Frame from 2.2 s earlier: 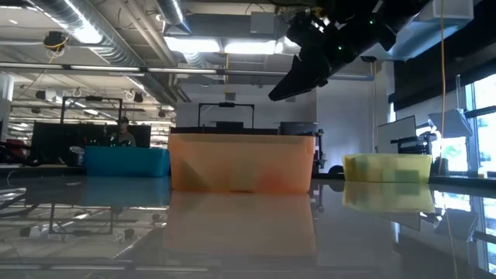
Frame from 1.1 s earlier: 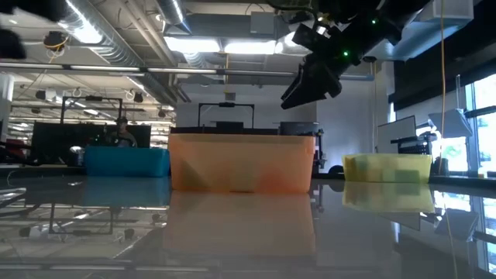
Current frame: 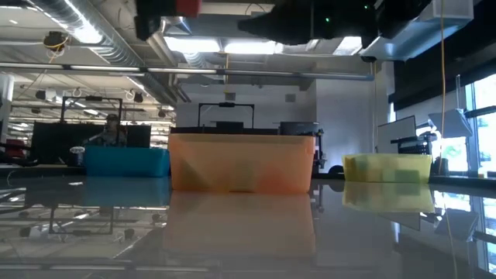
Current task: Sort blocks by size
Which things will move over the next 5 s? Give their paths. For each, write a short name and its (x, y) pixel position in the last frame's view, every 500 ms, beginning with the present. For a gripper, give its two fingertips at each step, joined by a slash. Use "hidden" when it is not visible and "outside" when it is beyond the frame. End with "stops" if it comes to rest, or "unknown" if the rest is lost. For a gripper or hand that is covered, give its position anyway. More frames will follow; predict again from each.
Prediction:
small red cube: (186, 5) (224, 8) (234, 9) (240, 10) (263, 29) (312, 88) (355, 125) (375, 146) hidden hidden hidden
robot's left gripper: (197, 10)/outside (232, 11)/outside (247, 10)/outside (246, 13)/outside (200, 51)/(206, 31) (170, 87)/(179, 75) (174, 86)/(182, 74) (174, 86)/(183, 74) (174, 86)/(182, 74) (184, 81)/(186, 71) (105, 86)/(100, 61)
robot's right gripper: (239, 27)/(239, 28) (229, 2)/outside outside (228, 6)/(228, 3) (248, 28)/(250, 24) (300, 92)/(303, 89) (350, 128)/(355, 125) (368, 157)/(376, 154) (353, 145)/(365, 142) (306, 99)/(310, 103) (298, 84)/(299, 90)

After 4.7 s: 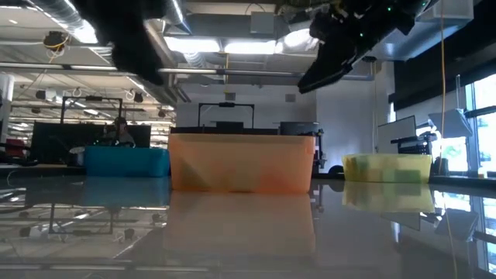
small yellow cube: hidden hidden hidden hidden hidden hidden hidden hidden (201, 44) (214, 35) (220, 31)
robot's left gripper: (162, 83)/(162, 69) (40, 93)/(32, 64) outside outside outside outside outside (91, 85)/(96, 70) (201, 51)/(204, 35) (220, 38)/(223, 22) (222, 36)/(225, 20)
robot's right gripper: (299, 87)/(301, 93) (298, 84)/(299, 91) (298, 85)/(299, 91) (299, 85)/(299, 91) (299, 85)/(299, 91) (299, 84)/(298, 90) (307, 88)/(305, 94) (299, 77)/(297, 86) (251, 61)/(245, 64) (221, 38)/(223, 37) (219, 25)/(221, 22)

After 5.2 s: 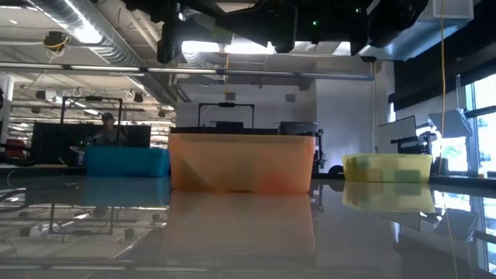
small yellow cube: (220, 32) (222, 30) (224, 28) (237, 32) (268, 43) (298, 55) (341, 108) (369, 144) hidden hidden hidden
robot's left gripper: (222, 37)/(226, 21) (225, 32)/(228, 16) (226, 32)/(229, 16) (227, 33)/(230, 18) (224, 41)/(230, 19) (173, 74)/(182, 62) (161, 95)/(171, 85) (165, 89)/(175, 78) (165, 90)/(174, 78) (178, 77)/(183, 67) (177, 61)/(176, 46)
robot's right gripper: (217, 23)/(219, 21) (216, 18)/(219, 17) (213, 22)/(216, 20) (213, 25)/(217, 23) (218, 32)/(220, 30) (278, 47)/(280, 44) (336, 115)/(341, 113) (362, 155)/(369, 153) (363, 160)/(374, 156) (324, 107)/(333, 109) (288, 72)/(287, 80)

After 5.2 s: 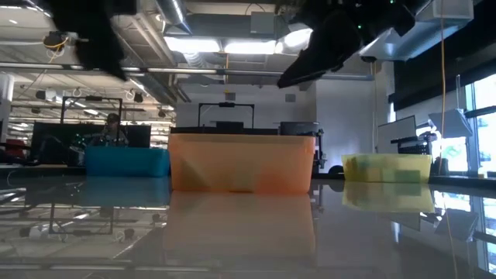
plain wooden block: hidden hidden hidden hidden hidden hidden (59, 98) (145, 102) (149, 110) (138, 136) hidden
robot's left gripper: (129, 78)/(126, 58) outside outside outside outside outside (82, 97)/(87, 86) (156, 100)/(162, 95) (153, 106)/(161, 107) (139, 126)/(146, 129) (135, 140)/(148, 144)
robot's right gripper: (283, 79)/(280, 86) (268, 104)/(266, 107) (267, 108)/(265, 111) (267, 108)/(265, 111) (268, 109)/(265, 111) (277, 114)/(277, 113) (290, 118)/(290, 113) stops

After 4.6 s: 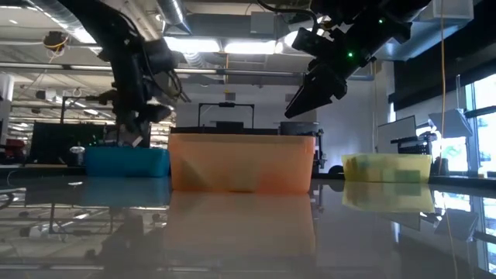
robot's left gripper: (137, 132)/(145, 135) (140, 136)/(153, 140) (161, 126)/(173, 128) (166, 125)/(178, 127) (166, 125)/(178, 127) (171, 122)/(183, 124) (172, 122)/(185, 123) (172, 121)/(185, 122) (172, 122)/(184, 123) (178, 120)/(190, 120) (189, 93)/(200, 87)
robot's right gripper: (287, 115)/(289, 110) (287, 117)/(290, 113) (272, 127)/(281, 130) (261, 156)/(269, 157) (249, 167)/(258, 168) (245, 162)/(249, 165) (245, 168)/(245, 168) (255, 174)/(255, 174) (290, 182)/(290, 182) (333, 175)/(333, 175) (334, 149)/(338, 149)

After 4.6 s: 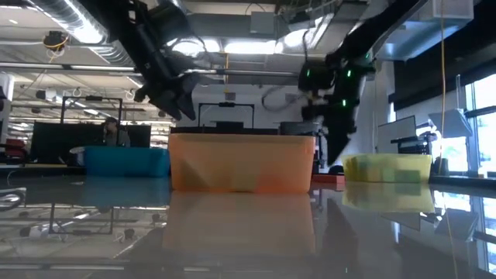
long red block: (327, 179) (327, 179) (327, 179) (325, 178) (283, 126) (267, 96) (268, 84) (271, 81) (269, 78) (200, 85) (149, 115)
robot's left gripper: (181, 118)/(193, 118) (188, 92)/(199, 86) (187, 95)/(198, 89) (187, 94)/(198, 89) (214, 74)/(219, 70) (250, 73)/(247, 76) (265, 79)/(258, 87) (267, 77)/(264, 80) (262, 73)/(261, 74) (199, 81)/(199, 81) (148, 109)/(150, 110)
robot's right gripper: (332, 167)/(332, 167) (334, 156)/(340, 155) (328, 183)/(337, 181) (325, 180)/(328, 179) (285, 127)/(286, 132) (270, 94)/(268, 104) (269, 80)/(265, 92) (272, 76)/(267, 88) (280, 67)/(272, 91) (288, 89)/(287, 105) (282, 119)/(284, 131)

